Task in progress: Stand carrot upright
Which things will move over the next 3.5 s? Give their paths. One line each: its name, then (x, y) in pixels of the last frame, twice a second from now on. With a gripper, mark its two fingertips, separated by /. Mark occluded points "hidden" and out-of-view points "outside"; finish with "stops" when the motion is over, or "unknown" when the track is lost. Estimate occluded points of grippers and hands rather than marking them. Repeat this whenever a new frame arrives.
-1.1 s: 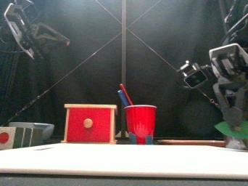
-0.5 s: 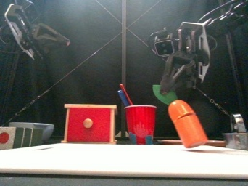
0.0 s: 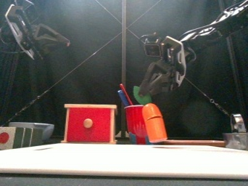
orange toy carrot with green leaf: (152, 117) (131, 120) (129, 122) (130, 122) (132, 123) (134, 123) (135, 124) (136, 125)
left gripper: (69, 43)/(68, 45) (68, 46)/(67, 49) (67, 47)/(66, 50) stops
right gripper: (141, 95)/(144, 94) (122, 97)/(125, 97) (121, 101)/(123, 100) (121, 103)/(123, 102) (122, 104)/(125, 103) (124, 106)/(127, 105) (124, 107)/(134, 107) (124, 108)/(139, 109)

